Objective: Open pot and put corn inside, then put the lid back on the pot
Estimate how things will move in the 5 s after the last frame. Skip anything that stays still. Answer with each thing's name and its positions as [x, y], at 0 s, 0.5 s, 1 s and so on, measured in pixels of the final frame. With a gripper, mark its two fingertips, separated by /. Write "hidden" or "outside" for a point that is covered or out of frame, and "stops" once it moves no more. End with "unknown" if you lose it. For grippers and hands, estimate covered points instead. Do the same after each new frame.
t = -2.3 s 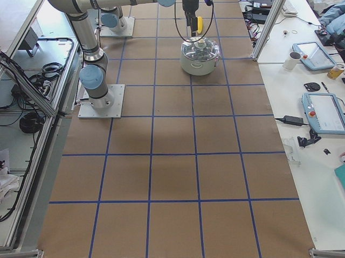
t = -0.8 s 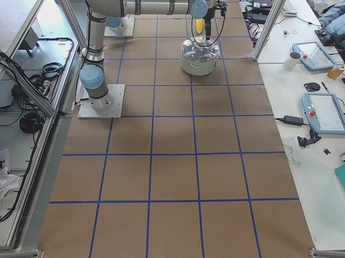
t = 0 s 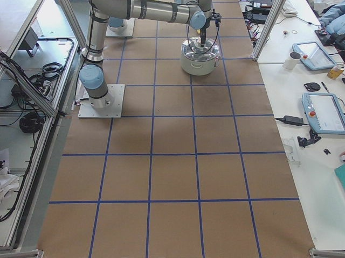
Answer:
glass pot lid: [200, 48] [200, 47] [201, 46] [201, 47] [196, 57] [194, 61] stops
robot's left gripper: [194, 9]/[206, 9] [198, 12]/[209, 12] [197, 15]/[208, 15] [195, 20]/[206, 21] [195, 23]/[205, 24] [196, 25]/[203, 26] [199, 19]/[204, 19] [203, 14]/[208, 13] [204, 24]/[209, 23] [200, 39]/[206, 38] [200, 47]/[205, 46]
robot's right gripper: [202, 38]/[202, 47] [202, 41]/[203, 46] [204, 33]/[204, 38] [203, 38]/[205, 44] [197, 51]/[200, 57] stops

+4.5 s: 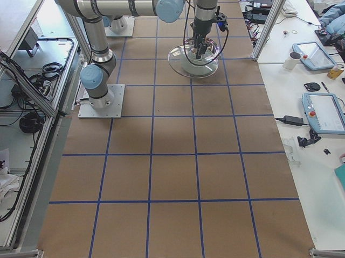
glass pot lid: [193, 61] [193, 61] [194, 59] [195, 56] [197, 52] [201, 41] [203, 37] [200, 41] [200, 43] stops
robot's left gripper: [200, 39]/[206, 38] [200, 47]/[205, 46] [197, 46]/[209, 44] [198, 40]/[211, 38] [204, 24]/[215, 25] [204, 2]/[211, 5] outside outside outside outside outside
robot's right gripper: [196, 52]/[198, 58] [196, 51]/[198, 58] [196, 51]/[198, 57] [197, 49]/[198, 56] [200, 44]/[201, 51] [206, 34]/[207, 40] [206, 31]/[206, 36] [203, 37]/[202, 42] [202, 39]/[201, 44] stops

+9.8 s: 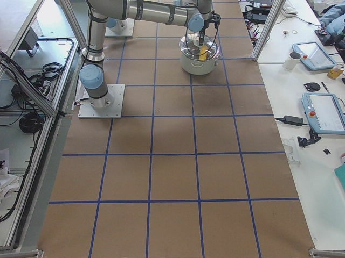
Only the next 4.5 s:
robot's right gripper: [201, 39]/[201, 45] [202, 39]/[202, 44] [202, 39]/[202, 44] [203, 39]/[203, 44] [203, 39]/[203, 45] [203, 39]/[203, 45] [203, 39]/[203, 45] [204, 35]/[204, 42] [194, 29]/[196, 38] [191, 29]/[193, 38]

